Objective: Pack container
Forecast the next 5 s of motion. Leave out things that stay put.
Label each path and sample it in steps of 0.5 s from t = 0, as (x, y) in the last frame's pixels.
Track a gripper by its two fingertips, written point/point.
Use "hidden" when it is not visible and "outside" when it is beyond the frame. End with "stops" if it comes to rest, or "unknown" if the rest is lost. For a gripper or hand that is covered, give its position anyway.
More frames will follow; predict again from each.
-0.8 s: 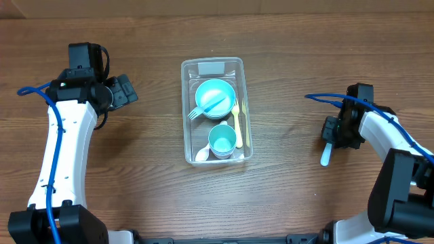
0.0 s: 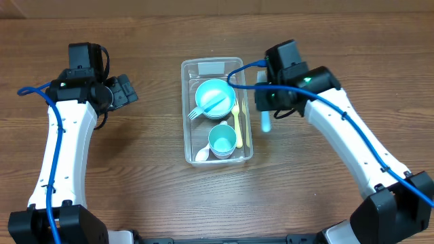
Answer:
light blue plastic fork: (263, 101) (243, 102) (233, 115) stops
robot's right gripper: (261, 100)/(263, 100) (242, 100)/(244, 100) (229, 105)/(255, 100) (304, 73)/(338, 81) (305, 73)/(340, 82) (322, 39)/(361, 47) (352, 131)/(409, 122) (304, 138)/(345, 127) (303, 137)/(338, 132) stops

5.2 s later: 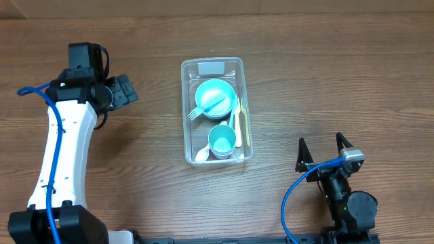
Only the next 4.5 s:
robot's left gripper: (94, 109)/(126, 92) (94, 109)/(126, 92) (54, 114)/(97, 92) (63, 196)/(105, 179) (86, 146)/(120, 134) (96, 147)/(132, 140) stops

